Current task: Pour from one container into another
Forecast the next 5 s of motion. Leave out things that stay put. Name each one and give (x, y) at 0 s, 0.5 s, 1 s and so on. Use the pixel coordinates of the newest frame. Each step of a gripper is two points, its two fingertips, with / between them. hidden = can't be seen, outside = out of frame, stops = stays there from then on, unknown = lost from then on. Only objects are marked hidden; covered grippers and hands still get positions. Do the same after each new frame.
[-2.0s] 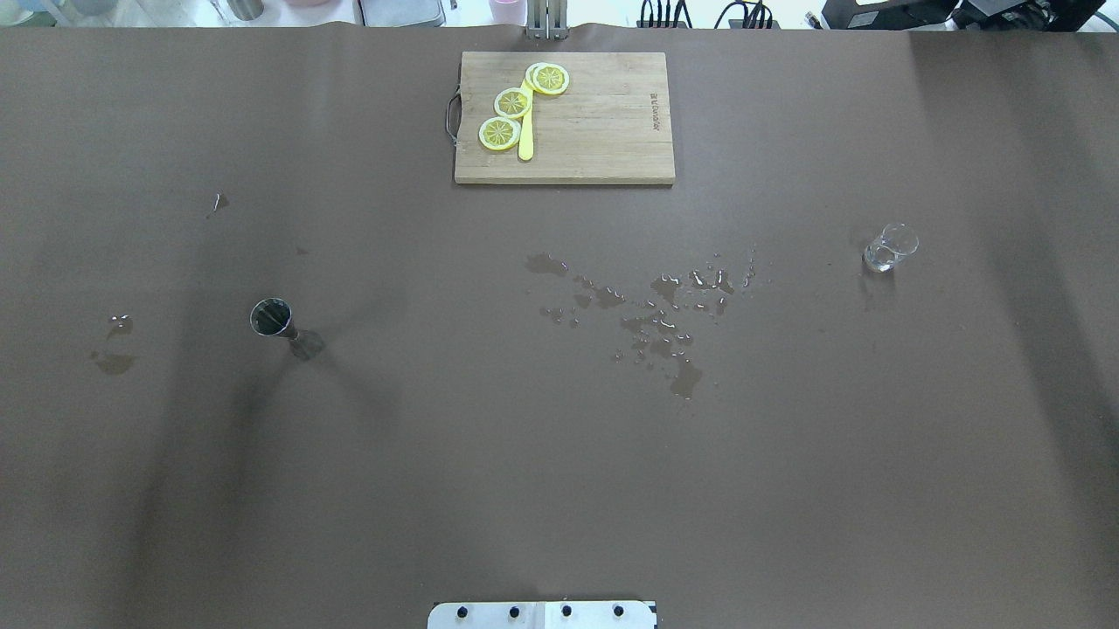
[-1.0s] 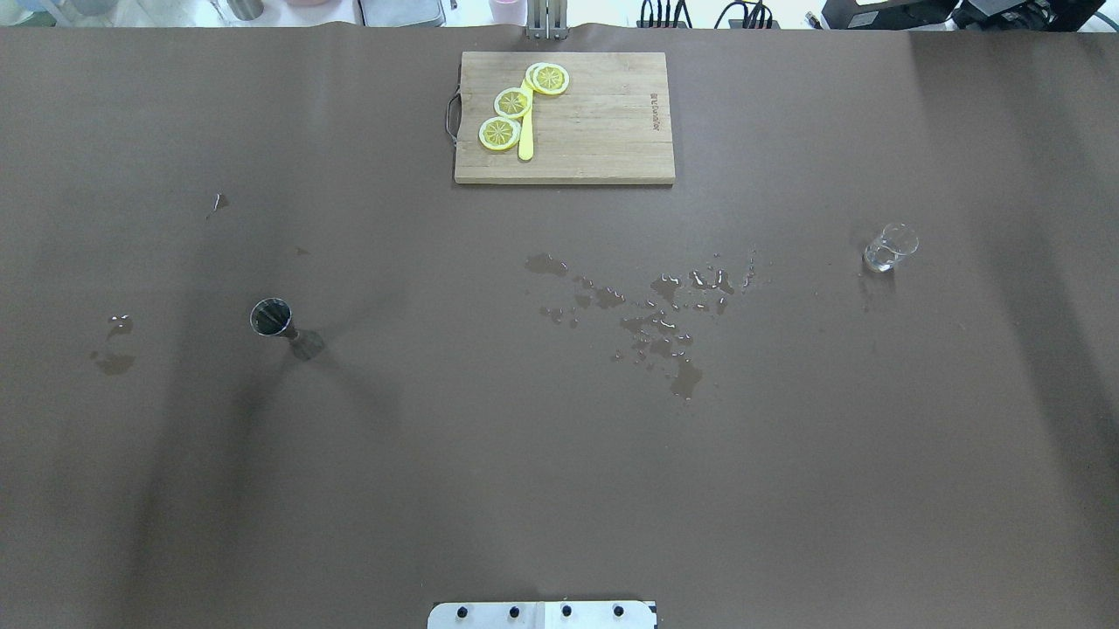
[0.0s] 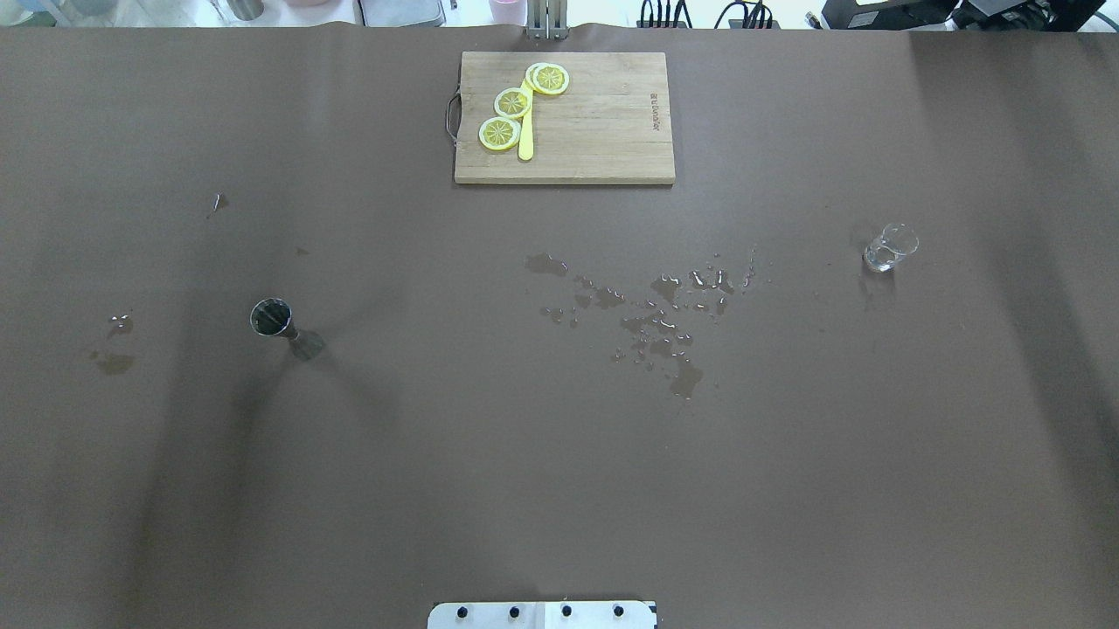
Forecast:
robot's left gripper: outside outside outside outside outside outside outside outside outside/(48, 262) (46, 328)/(128, 292) (115, 371)/(198, 341)
robot's right gripper: outside outside outside outside outside (1104, 184)/outside (1104, 192)/(1117, 139) (1115, 224)/outside (1096, 260)/(1114, 204) (1041, 277)/(1050, 216) (988, 269)/(990, 210)

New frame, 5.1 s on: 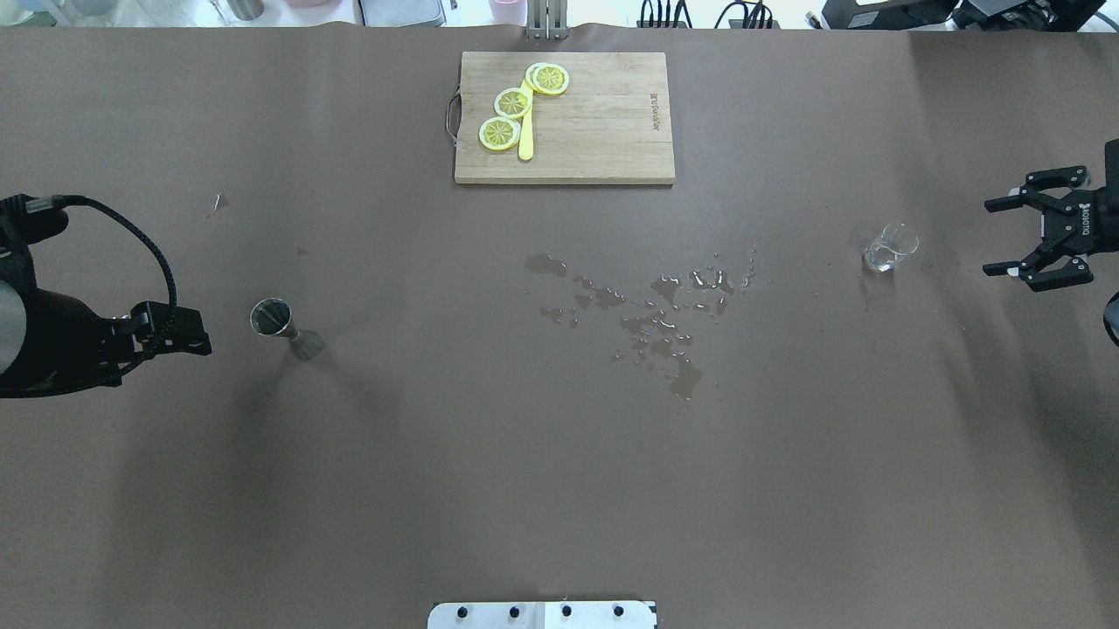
robot's left gripper: (121, 373)/(204, 344) (171, 368)/(252, 352) (209, 356)/(286, 348) (195, 338)/(273, 331) (207, 327)/(280, 318) (213, 337)/(284, 328) (239, 346)/(307, 337) (248, 347)/(313, 338) (253, 344)/(318, 336) (248, 338)/(312, 331) (267, 331)/(317, 326)
robot's right gripper: (984, 268)/(986, 209) (967, 262)/(964, 205) (964, 260)/(960, 203) (965, 258)/(959, 201) (969, 266)/(962, 208) (973, 272)/(964, 215) (969, 281)/(957, 223) (953, 288)/(940, 232) (941, 280)/(929, 225) (921, 274)/(912, 220) (906, 276)/(897, 222)

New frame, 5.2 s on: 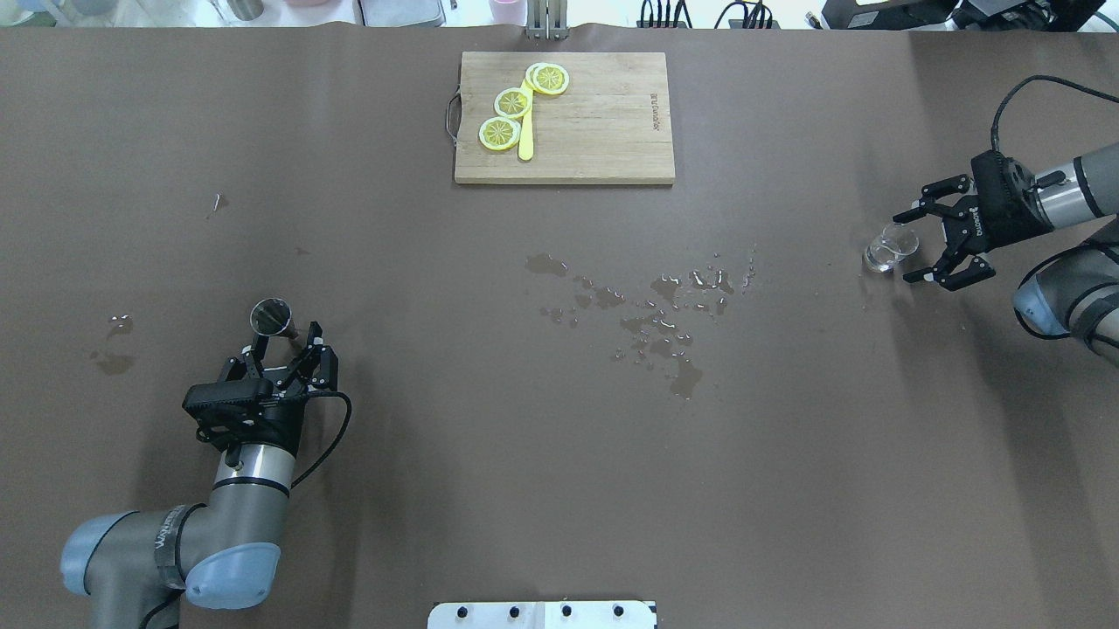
steel jigger: (287, 328) (287, 328) (285, 328) (282, 320) (280, 311) (278, 293) (294, 272) (372, 251) (434, 243) (469, 248) (487, 250)
small clear glass cup: (890, 250) (890, 250) (890, 250) (890, 250) (890, 250) (891, 251) (891, 252) (888, 244) (885, 212) (877, 144) (865, 109)
robot's left gripper: (267, 329)/(316, 323) (270, 322)/(310, 317) (279, 319)/(304, 316) (283, 314)/(301, 312) (284, 306)/(299, 304) (276, 287)/(292, 286) (291, 265)/(307, 264) (379, 242)/(396, 244) (440, 240)/(457, 243) (463, 246)/(480, 250) (486, 247)/(502, 252)
robot's right gripper: (903, 278)/(894, 224) (900, 281)/(890, 227) (894, 282)/(885, 229) (889, 281)/(881, 232) (885, 279)/(879, 236) (882, 275)/(877, 240) (880, 272)/(876, 243) (876, 266)/(872, 238) (869, 231)/(867, 202) (860, 169)/(860, 139) (842, 132)/(846, 100)

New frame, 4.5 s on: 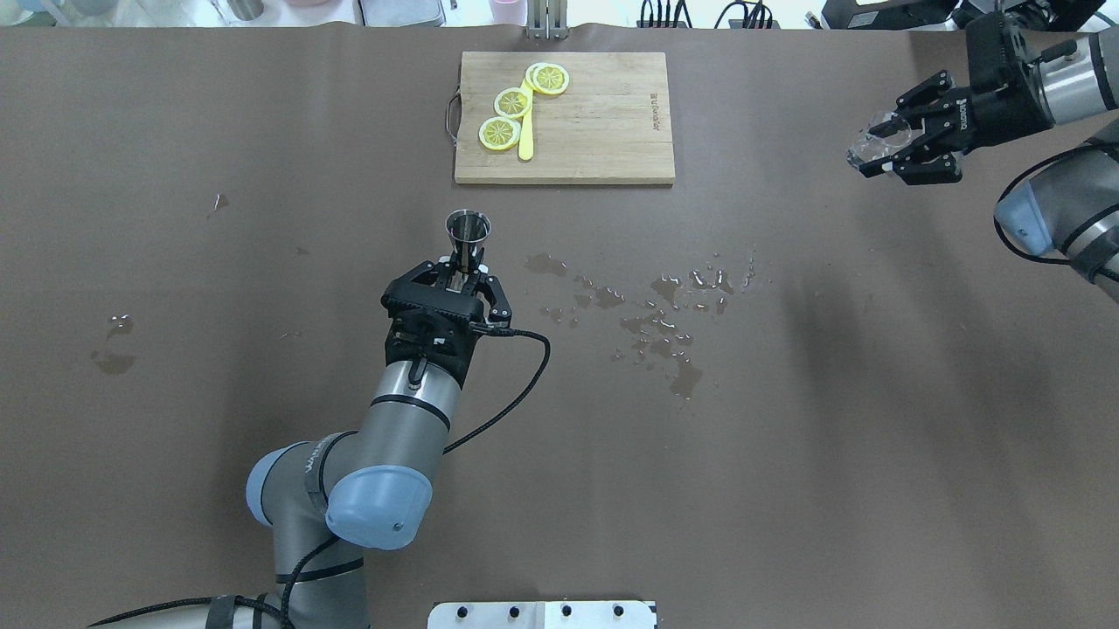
steel jigger: (469, 248) (487, 250) (509, 249) (537, 237) (557, 225) stops
small clear glass cup: (878, 145) (866, 110) (845, 90) (831, 84) (816, 86) (793, 92) (777, 102) (758, 113) (731, 128) (703, 145) (672, 156)
robot's left gripper: (463, 246)/(479, 250) (485, 247)/(501, 252) (499, 245)/(515, 251) (537, 233)/(552, 242) (558, 217)/(572, 228) stops
robot's right gripper: (861, 171)/(861, 141) (843, 133)/(846, 101) (824, 117)/(830, 83) (810, 119)/(816, 85) (800, 122)/(804, 86) (779, 126)/(782, 90) (768, 136)/(771, 99) (751, 147)/(755, 110) (727, 167)/(731, 128) (705, 187)/(709, 146) (676, 200)/(679, 157)

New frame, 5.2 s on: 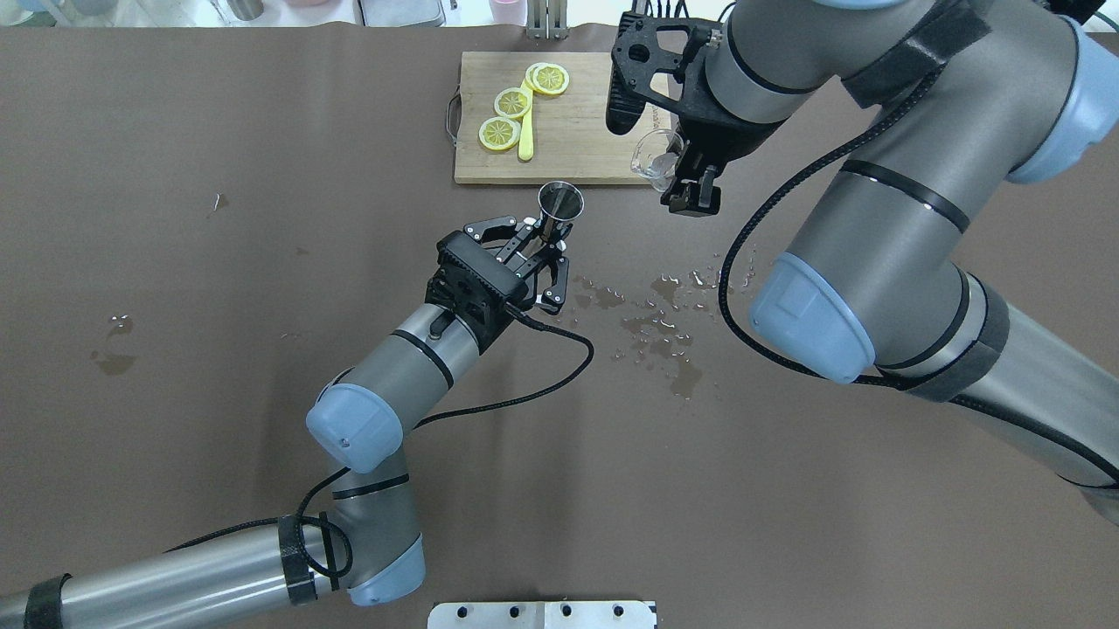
small clear glass cup: (659, 161) (644, 173) (630, 185) (622, 193) (623, 197) (618, 202) hidden hidden hidden hidden hidden
robot's right gripper: (668, 203)/(672, 160) (656, 214)/(659, 172) (643, 226)/(644, 184) (644, 230)/(646, 189) (648, 235)/(650, 193) (649, 241)/(651, 200) (628, 240)/(630, 199) (626, 245)/(629, 205) (632, 254)/(634, 214) (636, 256)/(639, 216) (646, 259)/(650, 219)

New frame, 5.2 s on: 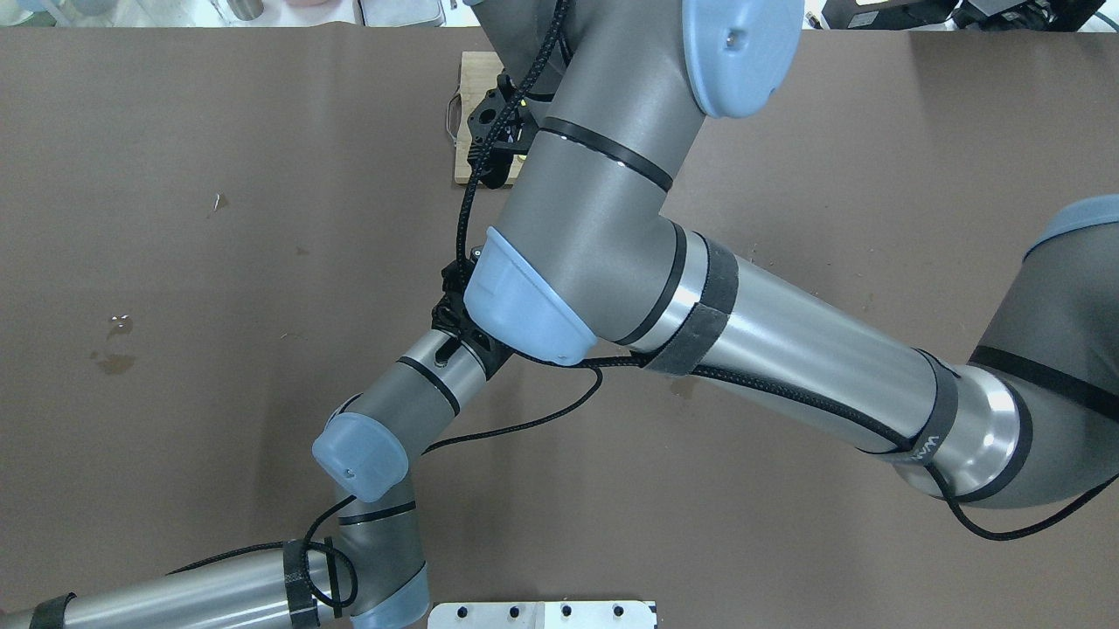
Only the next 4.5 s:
robot's right gripper: (643, 257)/(649, 217) (629, 250)/(635, 211) (633, 249)/(639, 211) (637, 249)/(642, 211) (637, 249)/(643, 211) (632, 246)/(638, 209) (631, 245)/(638, 209) (631, 245)/(638, 208) (627, 241)/(634, 205) (626, 231)/(633, 194)

